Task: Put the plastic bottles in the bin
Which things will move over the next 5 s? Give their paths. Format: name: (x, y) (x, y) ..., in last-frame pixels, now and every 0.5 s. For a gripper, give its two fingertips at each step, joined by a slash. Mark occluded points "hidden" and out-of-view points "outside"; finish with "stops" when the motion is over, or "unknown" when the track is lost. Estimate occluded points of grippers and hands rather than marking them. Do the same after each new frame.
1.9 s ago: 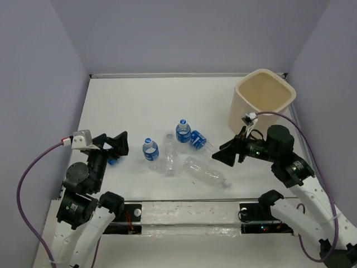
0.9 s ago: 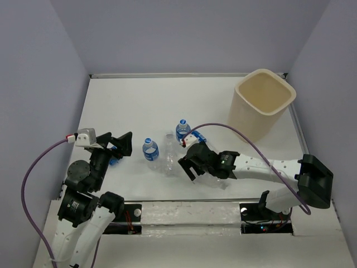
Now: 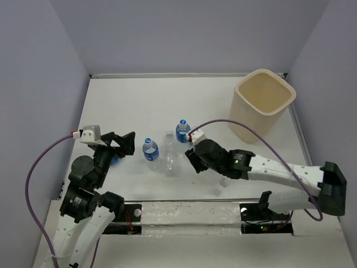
clear unlabelled bottle: (209, 169) (251, 78) (277, 70) hidden hidden hidden hidden hidden hidden hidden hidden
blue-labelled bottle: (183, 136) (183, 136) (183, 136) (183, 136) (183, 136) (183, 136) (183, 136) (183, 136) (194, 104) (204, 76) hidden
clear unlabelled bottle: (170, 154) (170, 154) (170, 154) (170, 154) (170, 154) (170, 154) (170, 154) (170, 154) (170, 153) (172, 152) (178, 149)
robot's left gripper: (114, 132)/(134, 131) (115, 132)/(134, 132) (117, 131)/(136, 132) (136, 135)/(152, 135) (140, 138)/(155, 138) (140, 135)/(156, 136) (144, 137)/(159, 138) (143, 139)/(158, 140) (143, 139)/(156, 140) (143, 139)/(151, 139) (142, 137)/(149, 137)
robot's right gripper: (192, 161)/(200, 153) (247, 61)/(261, 62) (272, 61)/(288, 65) (260, 69)/(280, 73) (197, 115)/(212, 109) (193, 133)/(206, 126) (179, 135)/(191, 125) (175, 128)/(185, 120) (174, 122)/(179, 118) (221, 55)/(231, 52) (271, 61)/(280, 62)

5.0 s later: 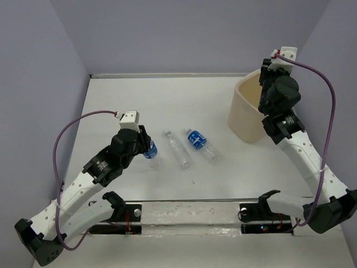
blue-labelled bottle: hidden (252, 93) (260, 111) (260, 111) (260, 111) (260, 111) (260, 111) (260, 111) (260, 111) (260, 111) hidden
blue-labelled bottle: (151, 151) (149, 136) (186, 105) (246, 86) (266, 82) (258, 99) (252, 97) (250, 99) (250, 99) (250, 99) hidden
blue-labelled bottle: (202, 145) (202, 145) (202, 145) (202, 145) (202, 145) (202, 145) (202, 145) (202, 145) (202, 145) (203, 144) (213, 115)
robot's left gripper: (142, 137)/(149, 137) (137, 123)/(145, 122) (172, 87)/(181, 88) (242, 64)/(251, 67) (261, 65)/(274, 69) (238, 68)/(261, 76) (158, 127)/(177, 126) (158, 148)/(176, 143) (159, 140)/(175, 133) (162, 141)/(177, 135) (171, 137)/(181, 133)
robot's right gripper: (271, 61)/(280, 62) (252, 77)/(266, 78) (261, 69)/(283, 73) (298, 97)/(298, 97) (287, 107)/(287, 107) (271, 107)/(271, 107) (221, 116)/(229, 113) (195, 132)/(209, 125) (189, 137)/(202, 130) (190, 137)/(200, 132) (193, 118)/(204, 113)

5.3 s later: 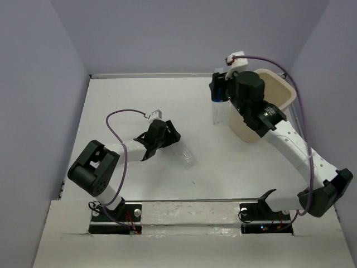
blue-labelled bottle: (219, 97) (274, 75) (267, 93) (265, 104) (264, 104) (264, 104) (264, 104) (264, 104) (264, 104) hidden (264, 104)
clear unlabelled bottle: (182, 150) (181, 145) (185, 136) (206, 106) (239, 82) (250, 78) (247, 77) (218, 85) (198, 90) (189, 88) hidden
robot's left gripper: (169, 139)/(180, 135) (167, 131)/(178, 128) (167, 124)/(180, 122) (187, 85)/(202, 83) (224, 56)/(242, 54) (242, 67)/(264, 68) (244, 58)/(270, 64) (210, 63)/(236, 67) (179, 81)/(199, 78) (133, 118)/(151, 112) (127, 128)/(146, 124)
robot's right gripper: (212, 83)/(226, 80) (275, 60)/(290, 65) (275, 68)/(292, 78) (278, 88)/(278, 88) (271, 119)/(271, 119) (269, 130)/(269, 130) (267, 130)/(267, 130) (260, 119)/(260, 119) (239, 95)/(242, 95) (183, 92)/(196, 84) (180, 94)/(192, 83)

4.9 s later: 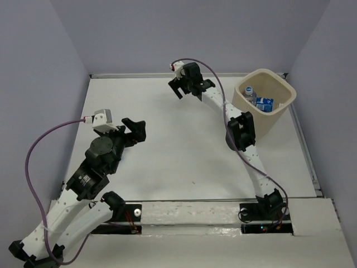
blue-labelled bottle: (250, 98) (251, 98) (251, 98) (254, 98) (258, 97) (259, 97) (259, 97) (259, 97) (259, 97) hidden (262, 100)
blue-labelled bottle: (264, 104) (264, 104) (265, 104) (268, 104) (272, 104) (273, 104) (273, 104) (273, 104) (273, 104) hidden (272, 107)
clear unlabelled bottle: hidden (203, 76) (205, 73) hidden hidden (202, 74) (199, 72) (274, 61) (273, 84) (271, 92) (273, 106)
beige bin: (261, 105) (261, 105) (262, 105) (265, 105) (269, 105) (270, 106) (270, 106) (270, 106) (270, 105) (269, 105) (271, 108)
robot's left gripper: (125, 125)/(144, 121) (131, 129)/(150, 126) (127, 126)/(146, 122) (129, 126)/(147, 123) (131, 125)/(149, 123) (130, 124)/(148, 122) (122, 123)/(140, 121) (122, 124)/(140, 124) (124, 125)/(141, 125) stops
robot's right gripper: (179, 91)/(191, 81) (192, 85)/(204, 75) (192, 76)/(206, 68) (201, 77)/(213, 67) (213, 69)/(216, 66) (196, 73)/(202, 69) (187, 69)/(196, 64) (271, 58)/(283, 61) (267, 86)/(275, 90) (263, 88)/(272, 95) (269, 85)/(285, 95)

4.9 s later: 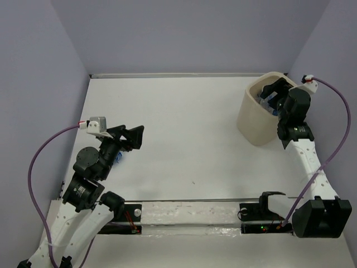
blue-labelled bottle: (107, 160) (107, 160) (107, 160) (107, 160) (105, 161) (108, 160) (157, 101) (250, 65) (272, 79) (273, 88) (265, 95)
robot's left gripper: (125, 125)/(143, 125) (123, 124)/(141, 124) (91, 120)/(109, 116) (57, 127)/(72, 121) (72, 125)/(90, 119) (81, 126)/(99, 120) (97, 133)/(113, 129) (123, 137)/(139, 137) (126, 137)/(141, 139) stops
robot's right gripper: (268, 86)/(282, 96) (261, 77)/(280, 84) (152, 149)/(161, 135) (115, 145)/(117, 127) (110, 165)/(108, 148) (119, 165)/(119, 154) (136, 130)/(143, 118) (258, 76)/(275, 76) (272, 94)/(287, 95) (268, 96)/(288, 100) (274, 92)/(295, 98)

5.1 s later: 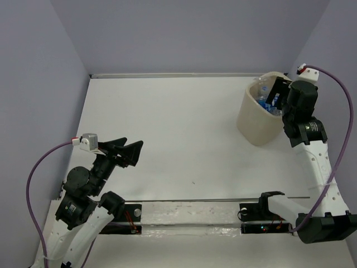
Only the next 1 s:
blue-labelled bottle: (263, 96) (271, 104) (273, 105)
robot's right gripper: (276, 91)/(296, 97) (267, 93)/(279, 96) (255, 127)/(269, 111)

